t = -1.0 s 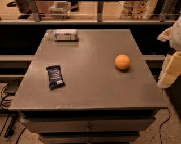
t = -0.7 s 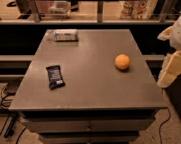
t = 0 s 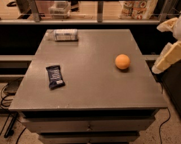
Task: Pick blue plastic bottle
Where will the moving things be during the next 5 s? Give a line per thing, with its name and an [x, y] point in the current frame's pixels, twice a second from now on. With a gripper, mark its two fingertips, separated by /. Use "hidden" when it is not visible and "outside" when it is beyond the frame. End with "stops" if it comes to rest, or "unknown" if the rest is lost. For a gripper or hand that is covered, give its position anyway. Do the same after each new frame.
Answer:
robot gripper: [154, 71]/[158, 28] [141, 61]/[149, 23] [128, 51]/[139, 17] [119, 50]/[131, 20] [110, 48]/[123, 23] [104, 46]/[118, 23] [99, 44]/[112, 22] [92, 43]/[105, 22] [85, 44]/[97, 23] [80, 44]/[91, 24] [74, 43]/[86, 24]

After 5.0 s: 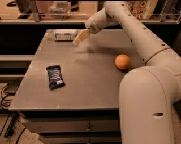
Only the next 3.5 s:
clear plastic bottle with blue and white label: [62, 35] [62, 35] [62, 35] [61, 36] [60, 36] [63, 32] [70, 20] [75, 11]
robot gripper: [74, 43]/[86, 24] [70, 43]/[81, 24] [67, 43]/[77, 25] [66, 42]/[74, 28] [67, 40]/[72, 31] [70, 36]/[76, 27] [79, 24]/[84, 13] [85, 16]/[90, 4]

